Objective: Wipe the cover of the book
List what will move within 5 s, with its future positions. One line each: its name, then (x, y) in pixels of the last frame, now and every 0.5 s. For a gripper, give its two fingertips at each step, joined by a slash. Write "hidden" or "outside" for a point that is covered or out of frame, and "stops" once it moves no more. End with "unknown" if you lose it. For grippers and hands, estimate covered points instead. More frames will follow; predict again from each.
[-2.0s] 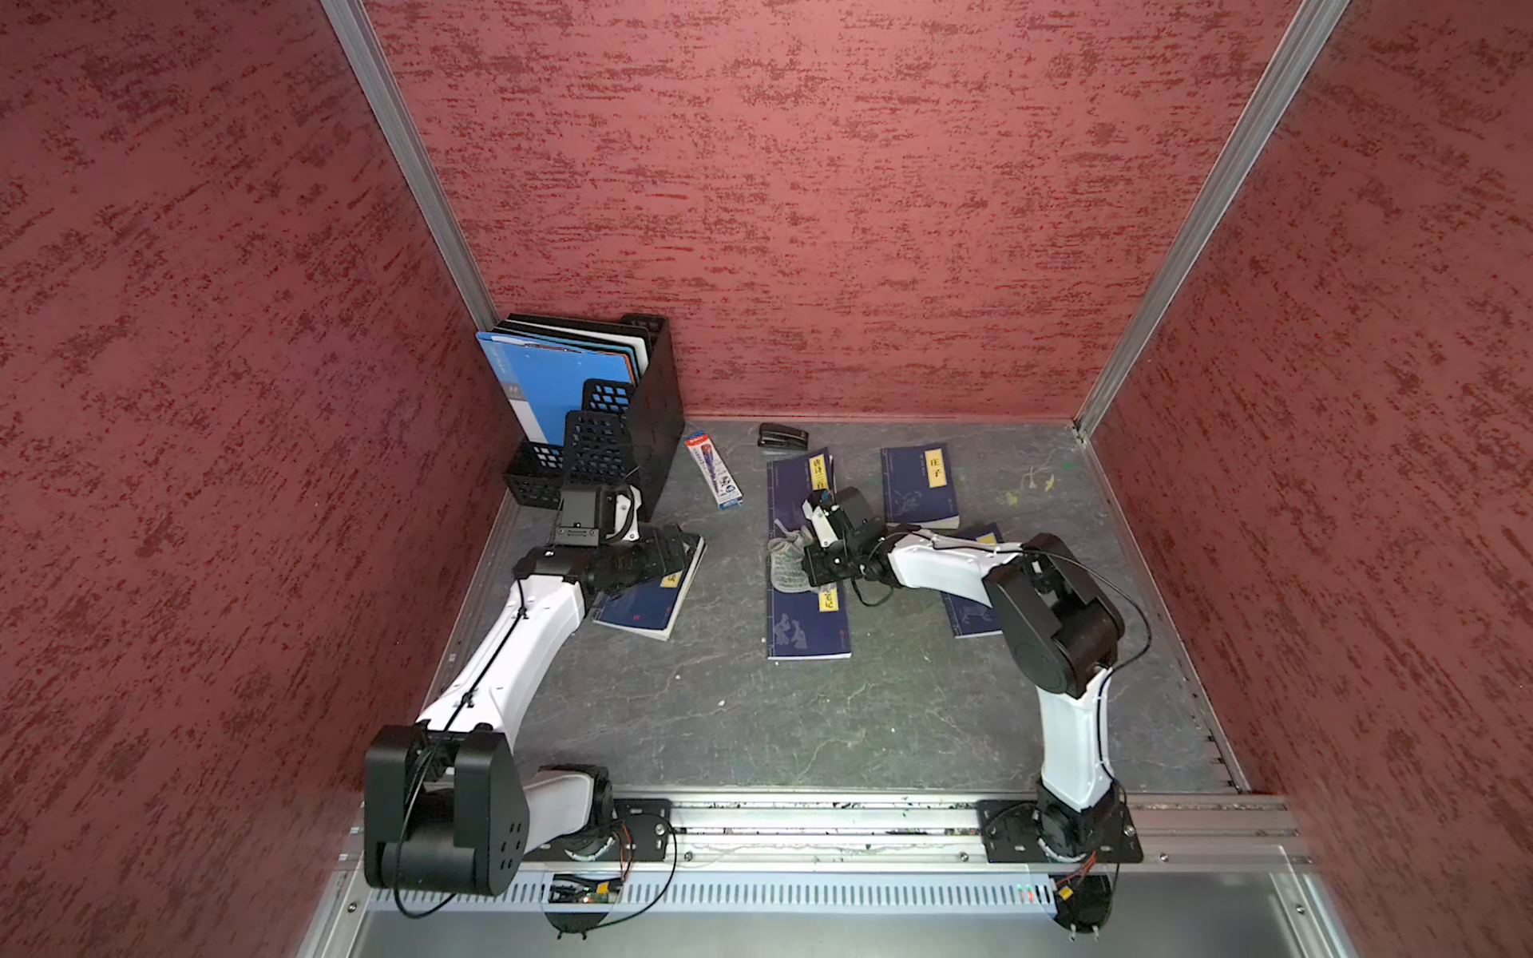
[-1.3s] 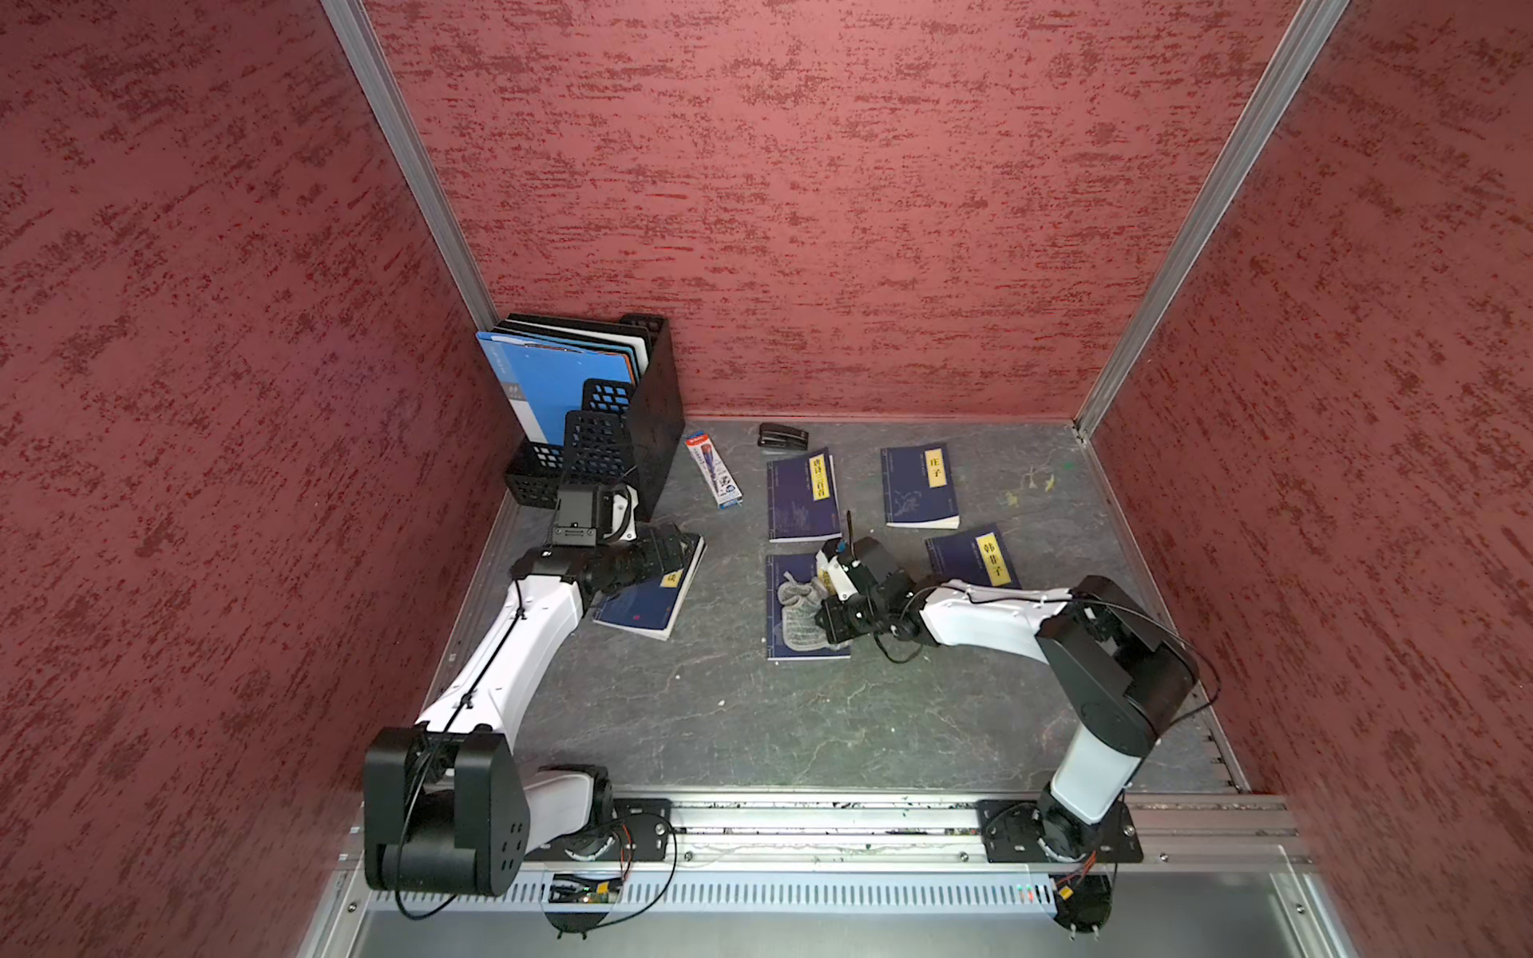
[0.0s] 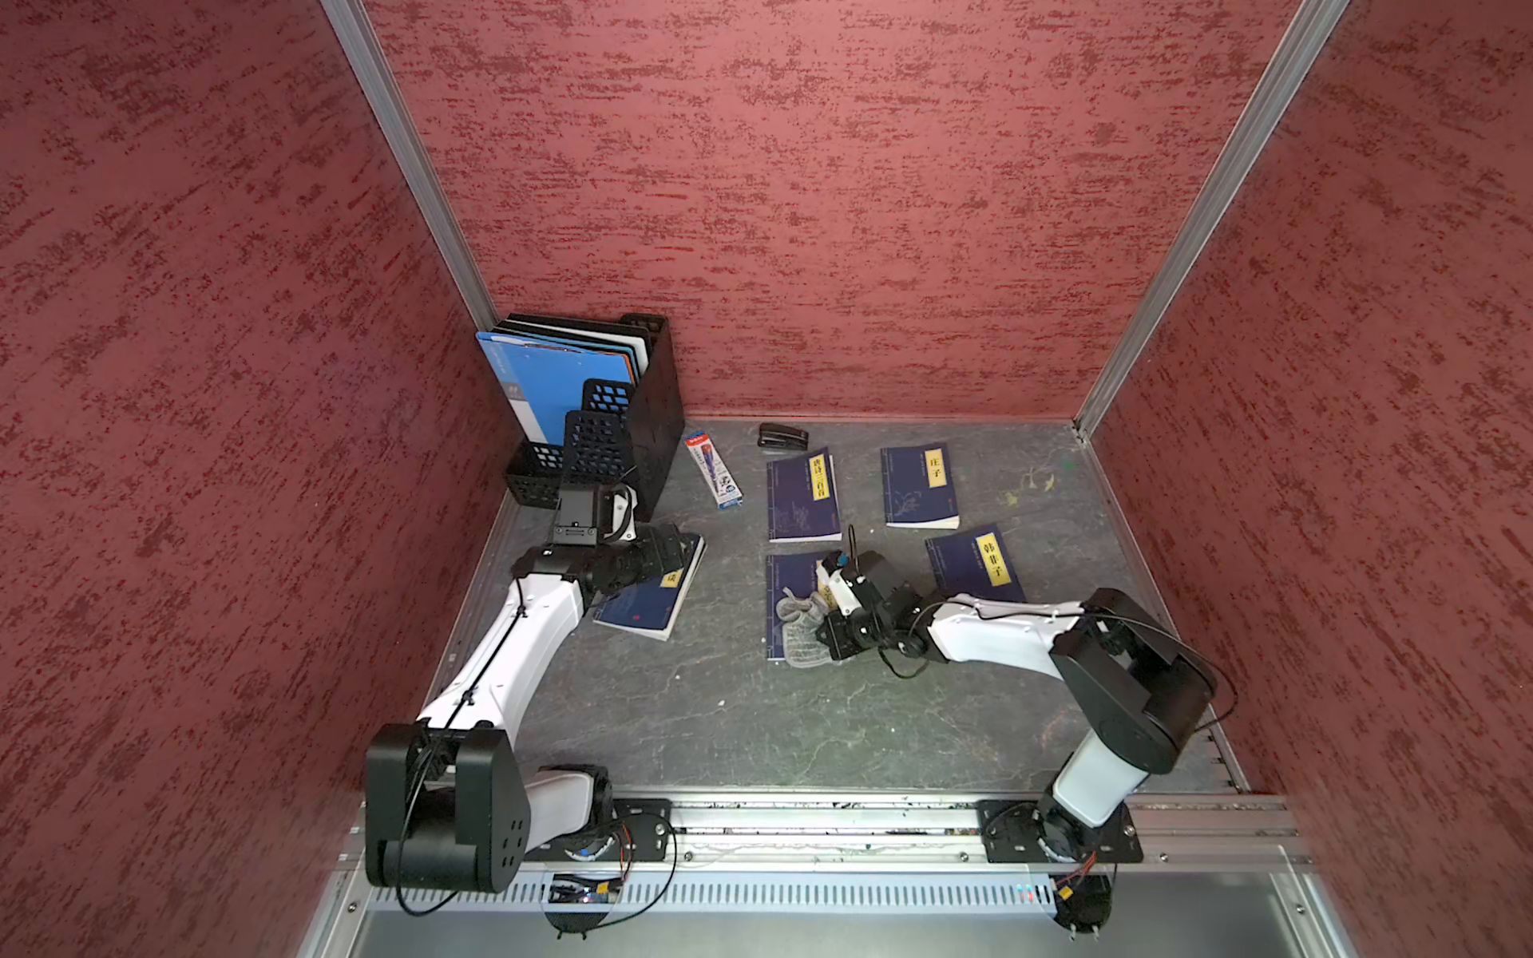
grey cloth: (805, 630) (783, 565) (778, 588) (772, 610) (766, 632) (762, 605) (772, 574) (776, 605) (770, 604) (777, 588) (790, 621)
robot's right gripper: (820, 636)/(823, 635) (798, 570)/(800, 569) (779, 634)/(781, 633) (780, 568)/(783, 567) (781, 634)/(783, 632) (768, 610)/(770, 609) (783, 561)/(785, 561) (790, 627)/(792, 625) (775, 610)/(777, 609) (790, 572)/(793, 571) (804, 627)/(807, 626)

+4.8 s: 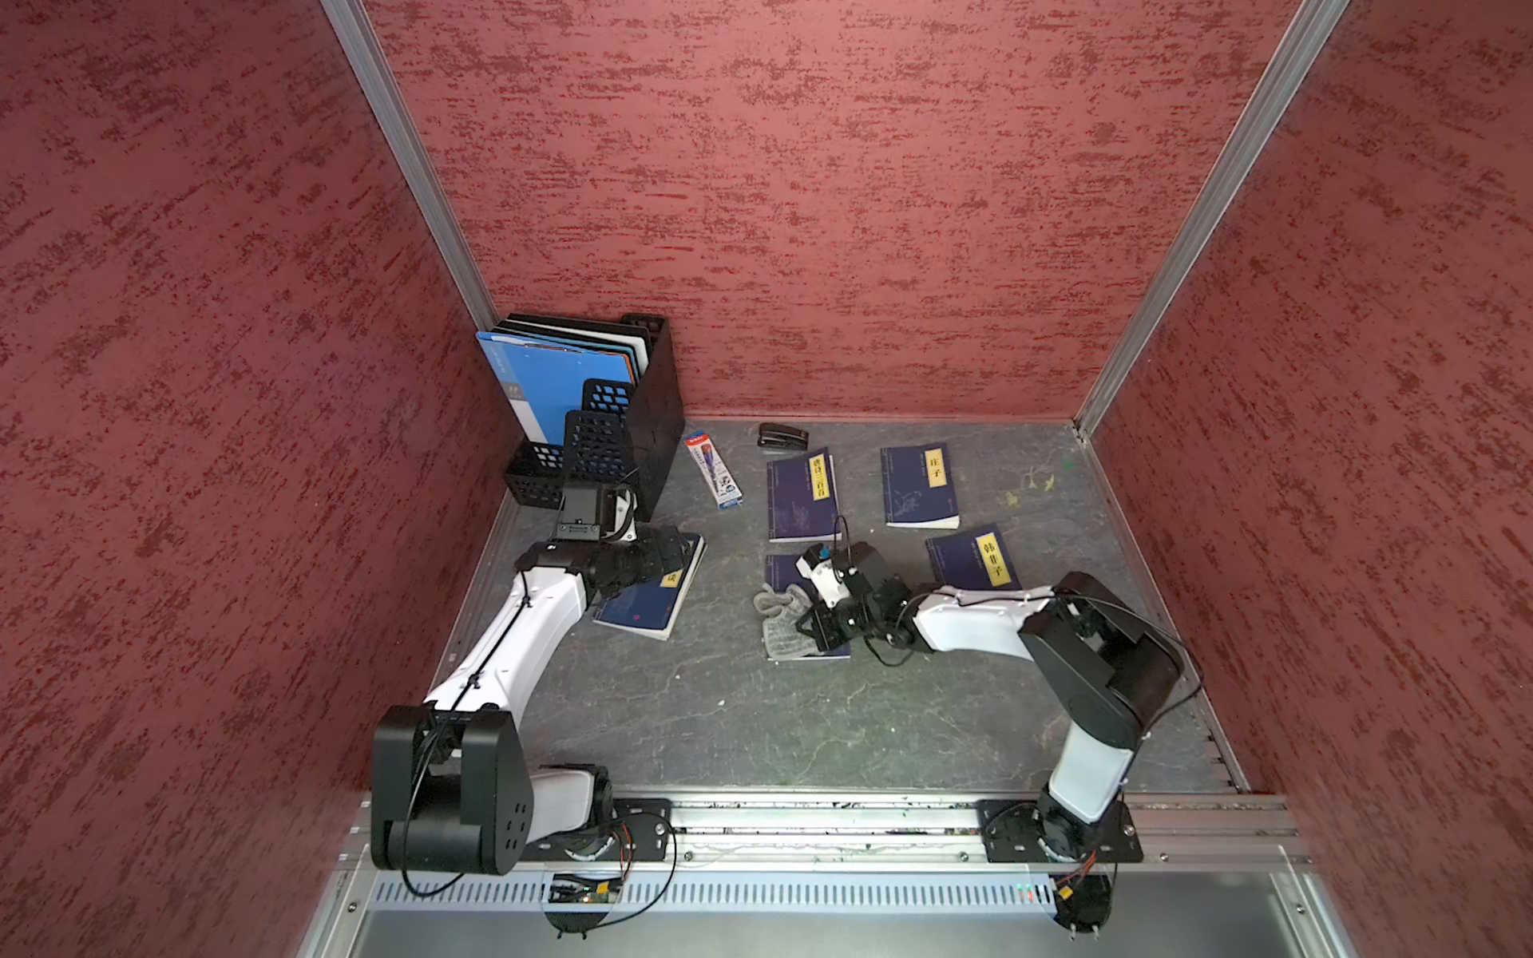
grey cloth: (786, 625) (798, 616) (810, 606) (798, 574) (780, 596) (761, 588) (780, 588) (799, 599) (816, 580) (849, 573) (896, 566)
robot's left gripper: (637, 569)/(688, 549) (648, 570)/(699, 552) (653, 563)/(704, 547) (657, 562)/(709, 547) (655, 561)/(707, 547) (655, 559)/(707, 545) (653, 556)/(706, 541) (656, 560)/(708, 545) (656, 559)/(709, 545) (665, 562)/(718, 549) (684, 565)/(737, 555)
robot's right gripper: (801, 626)/(804, 625) (810, 568)/(812, 567) (823, 616)/(826, 615) (813, 591)/(816, 591) (795, 587)/(798, 586) (775, 609)/(778, 608) (789, 580)/(792, 579) (811, 627)/(814, 625) (828, 572)/(831, 572) (856, 617)/(860, 616) (914, 561)/(924, 562)

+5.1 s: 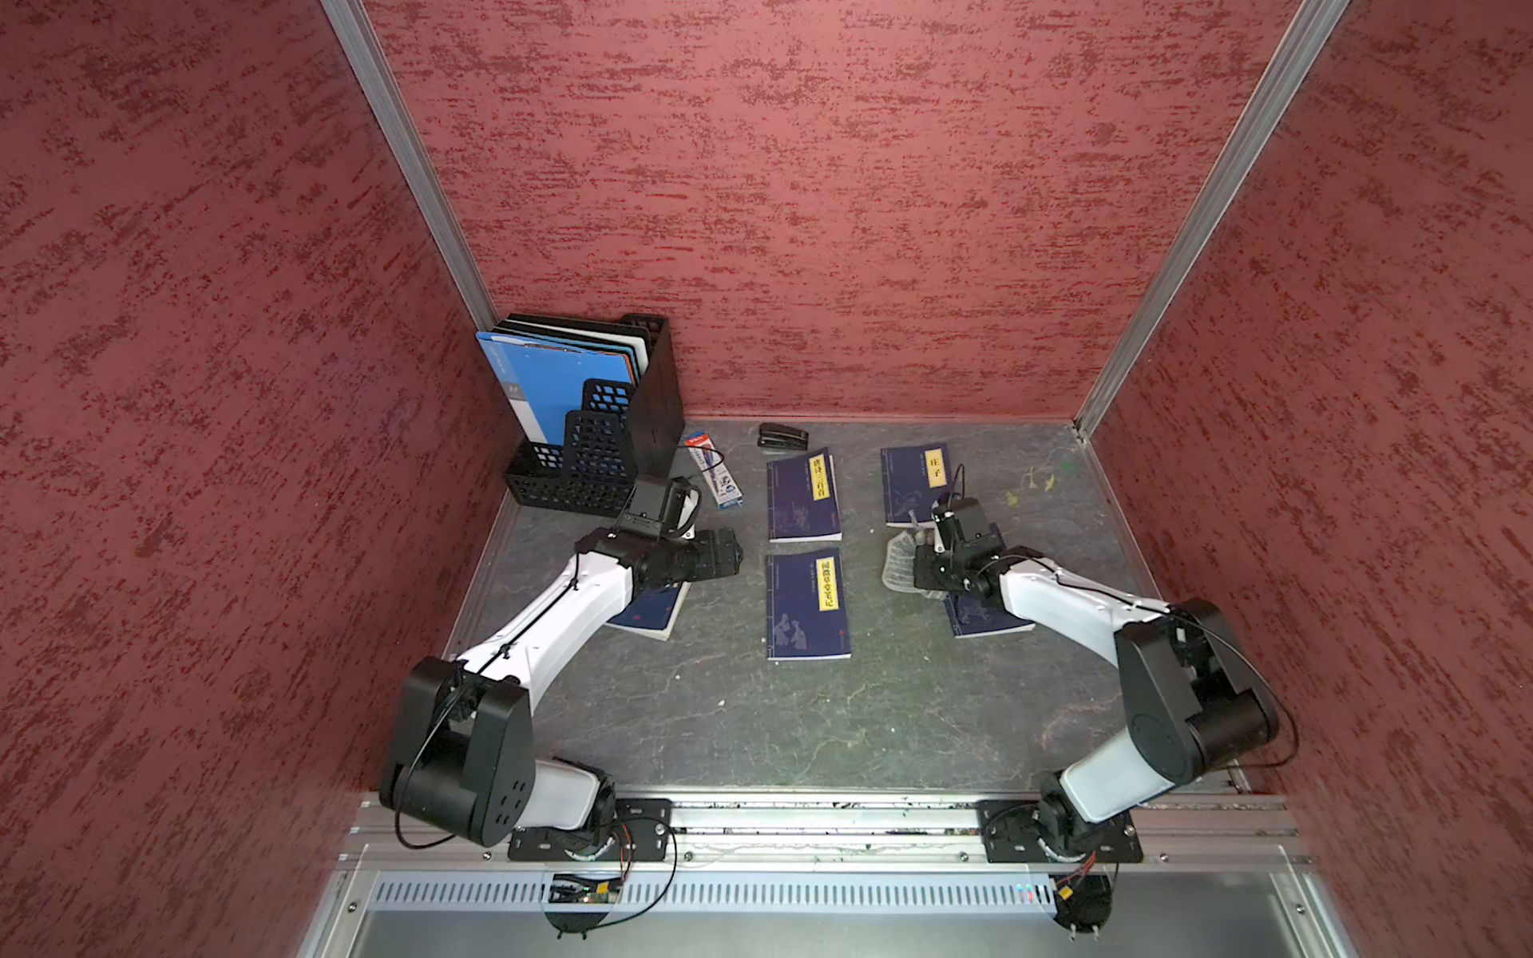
navy book with yellow label: (807, 606) (807, 606) (807, 606) (807, 606) (807, 605) (807, 604) (807, 604) (809, 600) (783, 585) (716, 556) (666, 565)
robot's left gripper: (688, 565)/(741, 555) (706, 579)/(759, 572) (726, 590)/(777, 584) (743, 595)/(789, 586) (751, 610)/(790, 602) (769, 613)/(798, 605) (776, 610)/(795, 603) (783, 600)/(786, 598) (763, 584)/(766, 583) (689, 551)/(692, 549) (637, 561)/(640, 559)
robot's right gripper: (917, 565)/(931, 567) (921, 573)/(956, 576) (858, 563)/(890, 561) (836, 594)/(859, 592) (836, 615)/(849, 614) (836, 616)/(847, 615) (836, 616)/(846, 615) (833, 614)/(847, 612) (827, 599)/(857, 592) (838, 570)/(868, 564) (831, 577)/(860, 570)

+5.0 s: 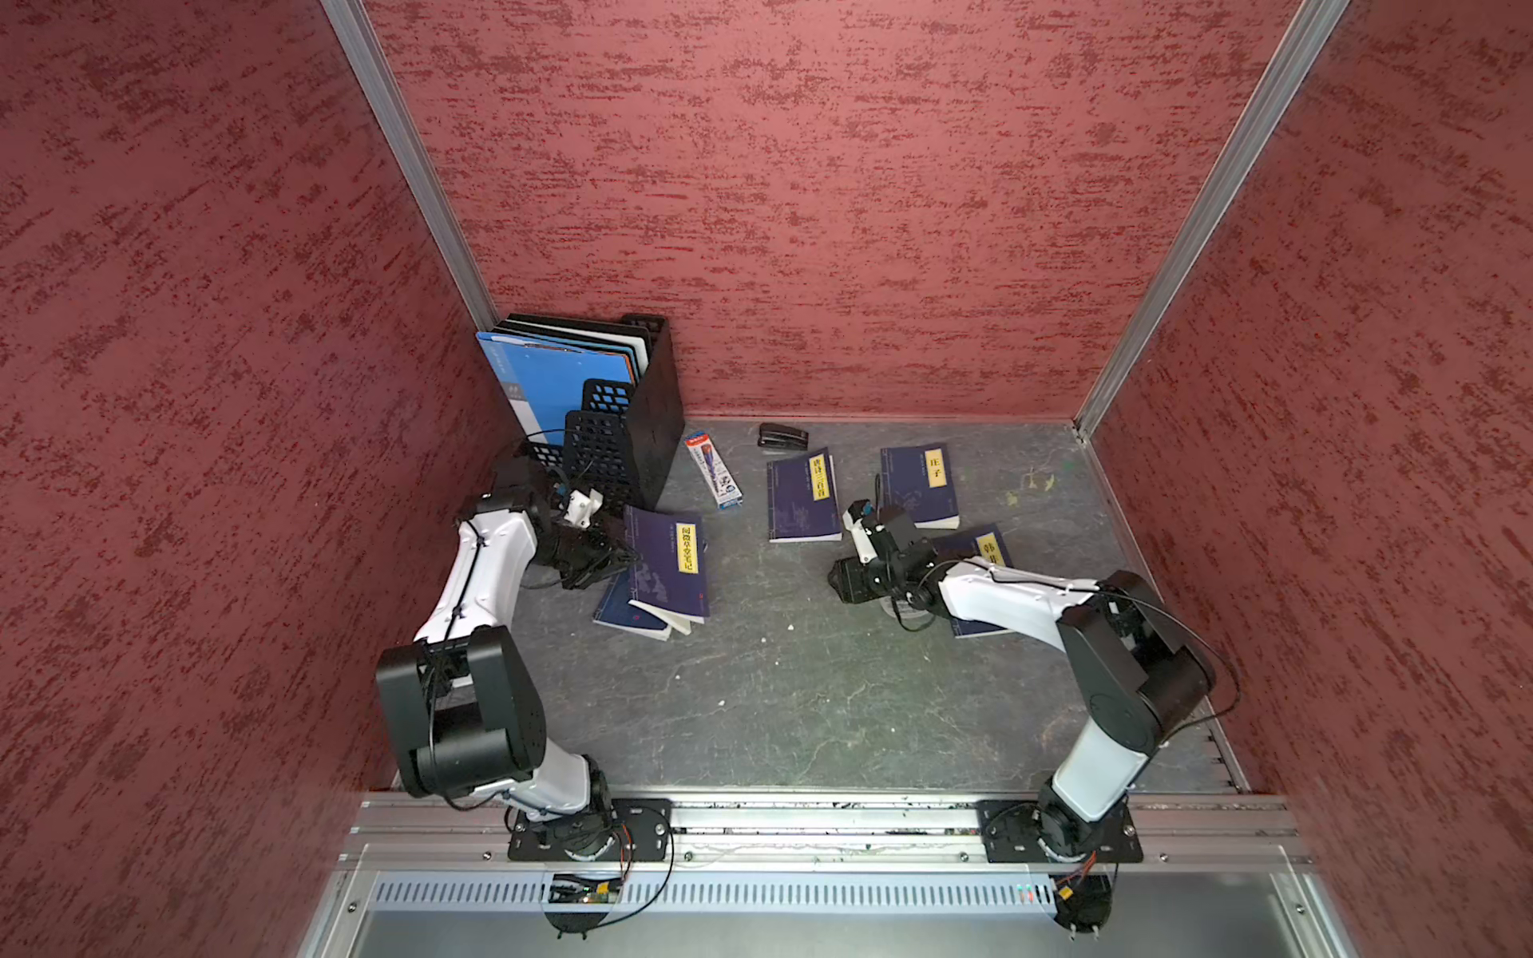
robot's left gripper: (637, 561)/(640, 559) (630, 567)/(633, 564) (629, 569)/(633, 567) (624, 576)/(628, 575) (619, 573)/(625, 573) (603, 571)/(625, 572) (630, 570)/(677, 573) (651, 611)/(698, 612) (634, 619)/(681, 622) stops

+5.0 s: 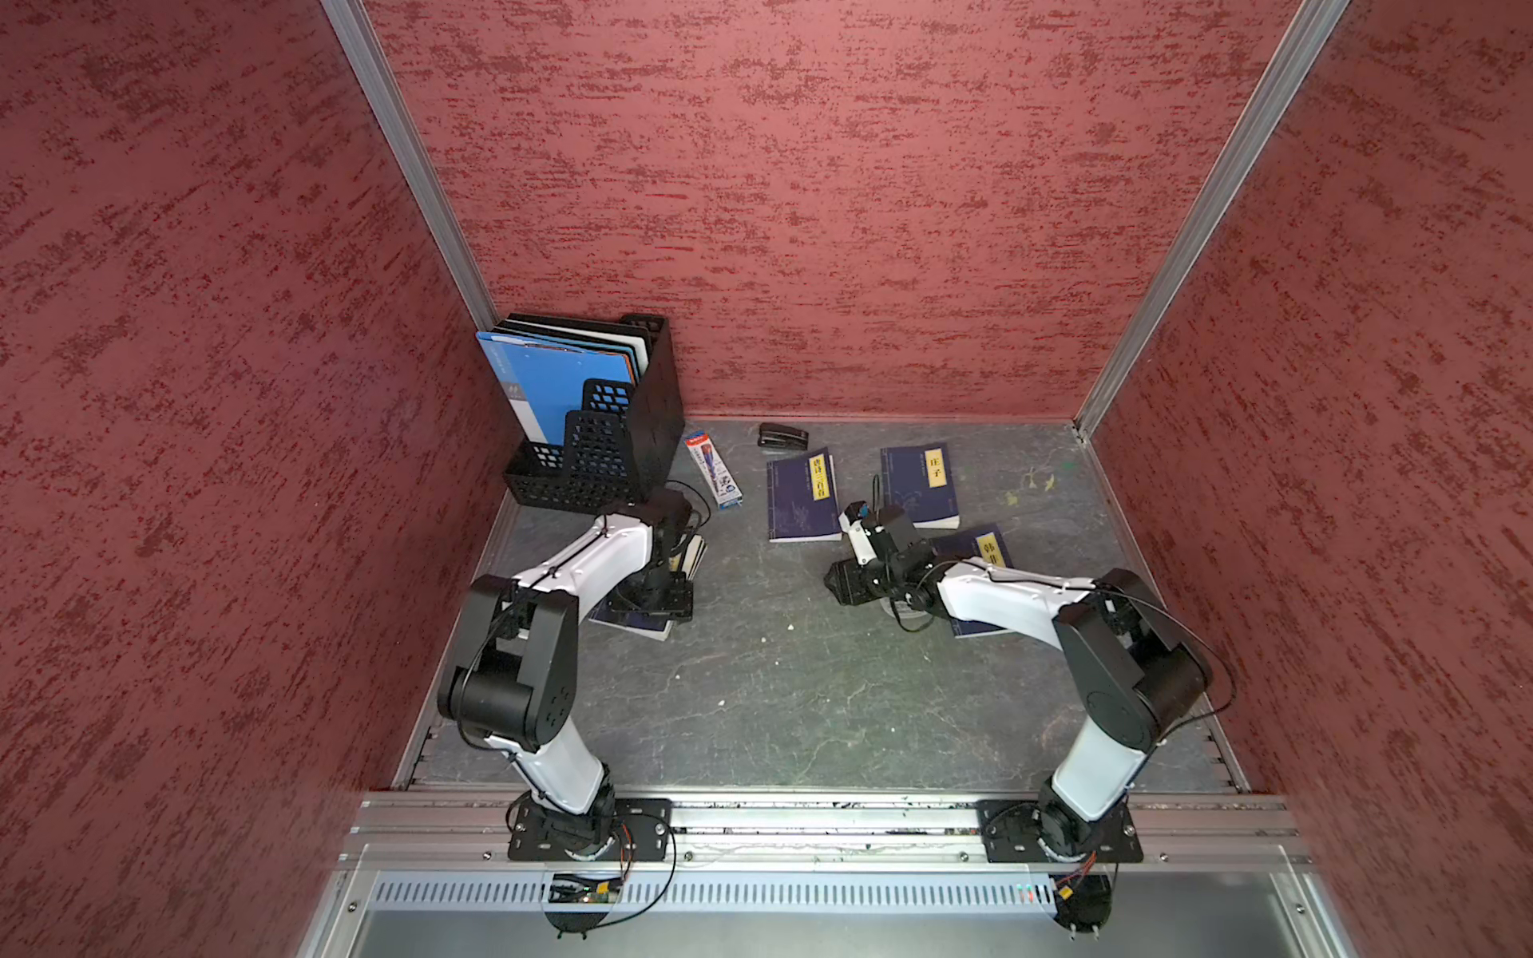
grey cloth: (915, 582) (915, 582) (915, 582) (906, 579) (882, 573) (845, 579) (801, 590) (780, 594) stops
navy book with yellow label: (980, 582) (980, 582) (980, 582) (971, 581) (947, 580) (911, 584) (866, 596) (847, 601) stops
robot's left gripper: (628, 622)/(677, 622) (695, 579)/(741, 578) (724, 567)/(770, 566) (697, 552)/(744, 545) (690, 548)/(737, 539) (688, 548)/(735, 539) (685, 555)/(732, 546) (674, 560)/(721, 550) (672, 561)/(718, 550) (668, 560)/(716, 549) (658, 552)/(706, 539)
robot's right gripper: (828, 579)/(858, 571) (880, 541)/(920, 538) (984, 555)/(1026, 570) (983, 573)/(1014, 585) (948, 577)/(978, 584) (912, 590)/(942, 591) (868, 613)/(897, 611) (854, 605)/(887, 602) (841, 586)/(874, 582) (856, 555)/(892, 550) (781, 576)/(817, 564)

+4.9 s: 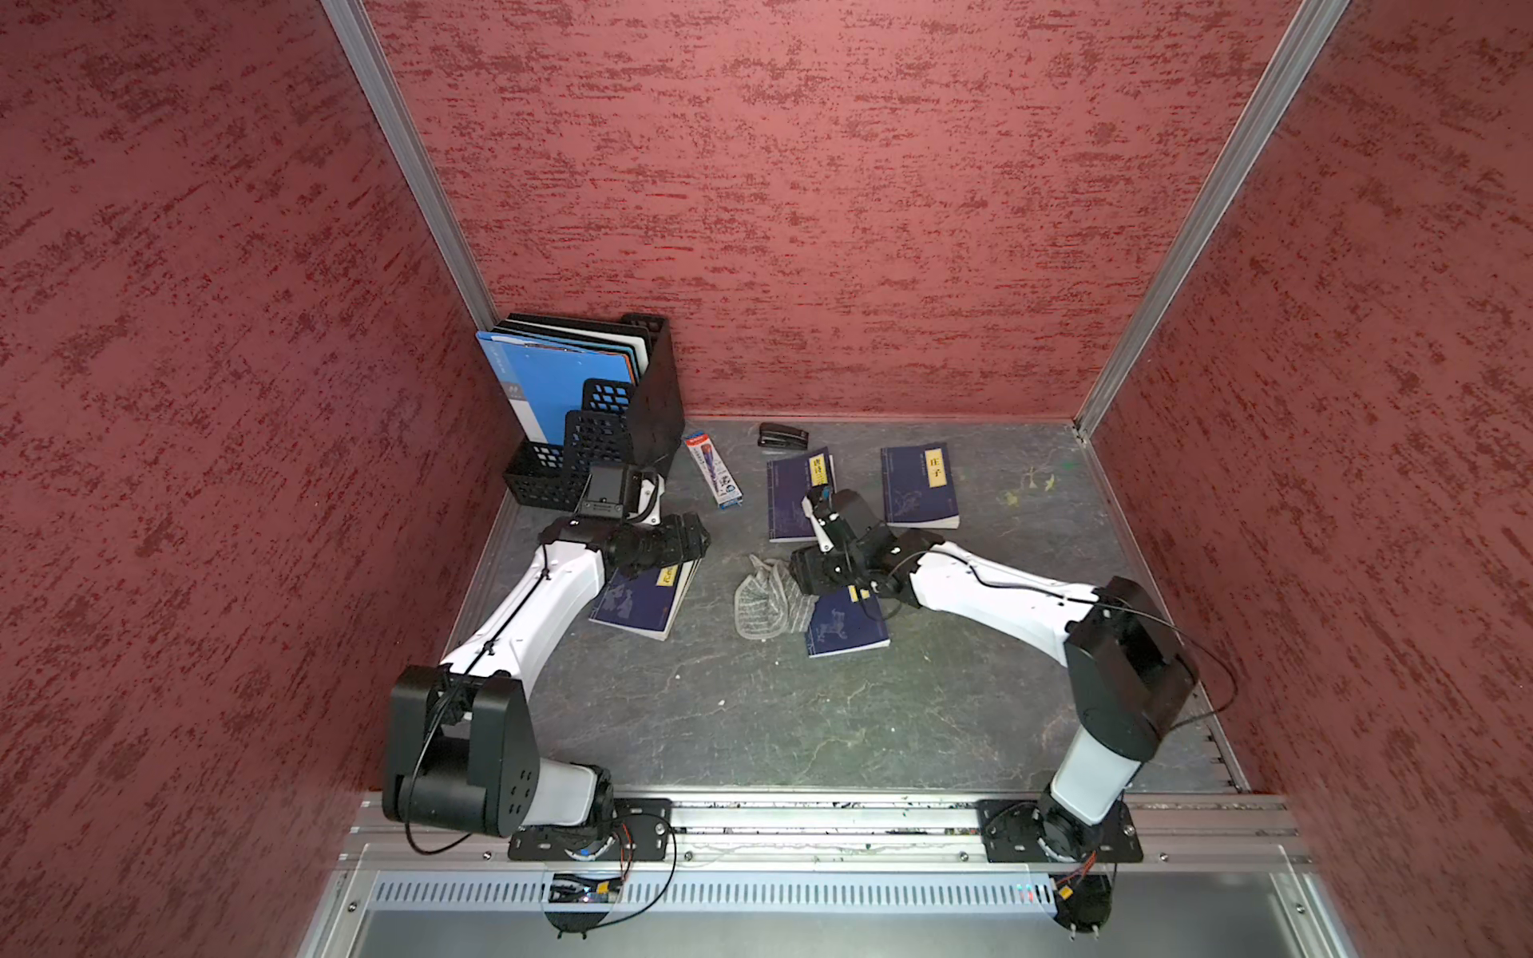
grey cloth: (774, 601) (774, 601) (769, 604) (766, 603) (768, 596) (791, 566) (836, 580) (846, 577) (839, 566) (844, 574) (857, 612)
robot's right gripper: (792, 569)/(828, 558) (755, 596)/(793, 581) (748, 606)/(786, 589) (752, 610)/(786, 593) (766, 602)/(778, 596) (800, 559)/(806, 556) (856, 583)/(861, 582) (858, 624)/(862, 623) (848, 585)/(852, 584) (845, 567)/(849, 567) (863, 629)/(868, 629)

